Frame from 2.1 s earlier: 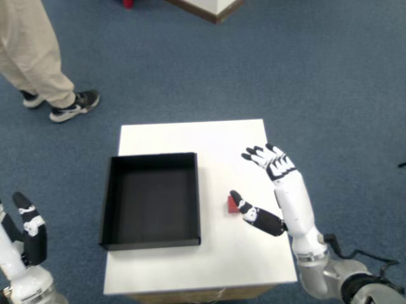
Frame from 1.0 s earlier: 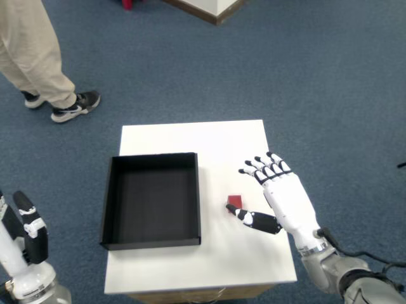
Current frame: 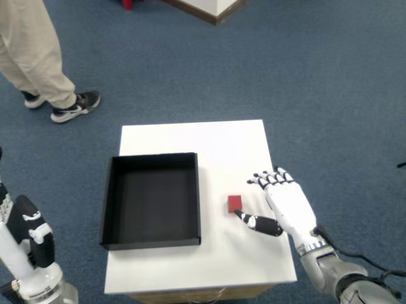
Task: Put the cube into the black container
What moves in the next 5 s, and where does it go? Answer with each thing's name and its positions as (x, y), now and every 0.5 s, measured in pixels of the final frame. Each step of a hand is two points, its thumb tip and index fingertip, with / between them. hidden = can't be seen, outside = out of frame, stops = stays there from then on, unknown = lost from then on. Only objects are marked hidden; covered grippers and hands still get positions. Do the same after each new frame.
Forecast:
hand on the left: (21, 198)/(0, 155) (24, 195)/(0, 149) (29, 202)/(0, 149) (31, 205)/(0, 149) (29, 203)/(0, 148) (23, 200)/(0, 147) (23, 199)/(0, 147) (24, 198)/(0, 147) stops
hand on the right: (235, 211)/(247, 182) (233, 220)/(246, 191) (234, 217)/(244, 193) (232, 213)/(240, 192) (226, 209)/(235, 188) (227, 208)/(233, 186) (232, 212)/(239, 192) (237, 217)/(245, 197) (237, 216)/(244, 196) (235, 216)/(243, 196) (233, 215)/(241, 195)

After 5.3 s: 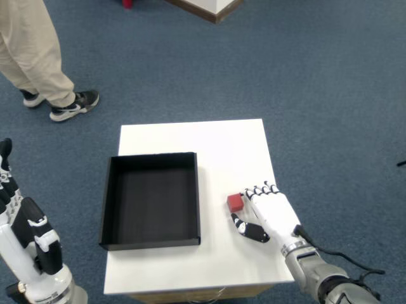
hand on the left: (27, 199)/(0, 148) (30, 198)/(0, 148) (34, 198)/(0, 147) (37, 199)/(0, 147) (35, 201)/(0, 149) (34, 203)/(0, 150) (37, 205)/(0, 151) (43, 208)/(0, 153) (47, 208)/(1, 154) stops
hand on the right: (232, 215)/(240, 194) (233, 215)/(242, 195) (233, 214)/(242, 196) (229, 215)/(239, 196) (227, 214)/(236, 195) (227, 213)/(235, 194) (229, 219)/(239, 205) (232, 220)/(240, 210) (228, 224)/(240, 210) (225, 227)/(239, 210) (222, 228)/(237, 206)

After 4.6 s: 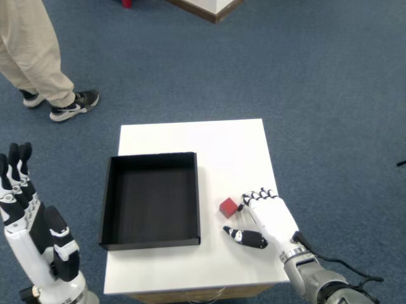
hand on the left: (51, 208)/(2, 155) (47, 209)/(1, 155) (43, 211)/(0, 154) (43, 210)/(0, 153) (44, 210)/(0, 153) (46, 211)/(0, 155) (49, 212)/(1, 156) (53, 210)/(4, 155) stops
hand on the right: (225, 228)/(239, 210) (222, 227)/(237, 205) (219, 227)/(234, 201) (216, 223)/(230, 195) (216, 222)/(230, 195) (220, 225)/(235, 200) (224, 226)/(238, 206) (223, 222)/(235, 206) (219, 220)/(233, 203) (215, 221)/(230, 202) (212, 222)/(228, 203)

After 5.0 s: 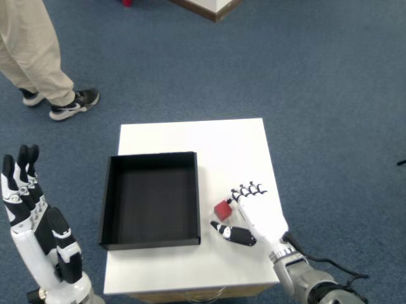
red cube: (223, 210) (222, 212) (223, 209) (224, 206) (219, 202) stops
hand on the left: (53, 209)/(8, 156) (59, 209)/(15, 157) (63, 210)/(20, 158) (67, 212)/(25, 160) (65, 213)/(21, 160) (60, 214)/(15, 160) (56, 212)/(11, 158) (58, 214)/(11, 158) (55, 217)/(8, 158) (49, 217)/(2, 157) (48, 218)/(1, 157)
hand on the right: (212, 222)/(228, 203) (214, 222)/(229, 205) (222, 218)/(234, 211) (226, 215)/(235, 210) (219, 219)/(230, 199) (214, 217)/(226, 194) (213, 216)/(225, 191) (212, 214)/(224, 188) (209, 214)/(220, 187) stops

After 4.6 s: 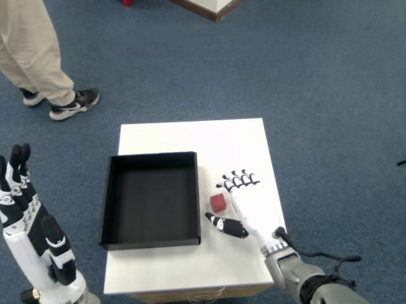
red cube: (218, 203) (218, 203) (218, 203) (218, 203) (218, 203) (218, 203) (221, 204) (231, 209) (240, 213) (243, 212) (244, 212)
hand on the left: (48, 217)/(1, 157) (48, 218)/(2, 157) (48, 219)/(2, 158) (47, 219)/(2, 156) (47, 219)/(1, 155) (48, 219)/(2, 154) (43, 222)/(0, 155) (46, 224)/(1, 157) (48, 224)/(1, 157) (45, 224)/(1, 156) (38, 224)/(0, 155)
hand on the right: (206, 214)/(217, 186) (208, 215)/(220, 188) (211, 216)/(222, 190) (211, 216)/(222, 190) (211, 215)/(221, 189) (209, 217)/(219, 191) (212, 216)/(221, 193) (219, 213)/(224, 199) (223, 211)/(228, 206) (225, 211)/(231, 205) (226, 214)/(236, 193)

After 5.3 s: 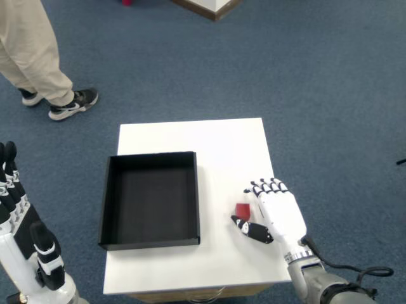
red cube: (243, 212) (245, 212) (245, 211) (245, 211) (245, 211) (244, 212) (244, 212) (244, 217) (253, 221) (271, 231) (273, 231)
hand on the left: (37, 223)/(0, 154) (37, 223)/(0, 154) (39, 221)/(0, 151) (42, 223)/(0, 152) (44, 222)/(0, 153) (44, 224)/(0, 155) (40, 220)/(0, 155) (46, 220)/(0, 155) (47, 219)/(0, 156) (48, 218)/(0, 156) (48, 211)/(0, 151)
hand on the right: (232, 217)/(245, 191) (237, 220)/(250, 194) (243, 220)/(255, 193) (242, 225)/(253, 198) (239, 228)/(250, 202) (236, 229)/(247, 203) (235, 227)/(246, 203) (237, 225)/(246, 206) (240, 224)/(247, 212) (243, 222)/(247, 205) (244, 220)/(252, 197)

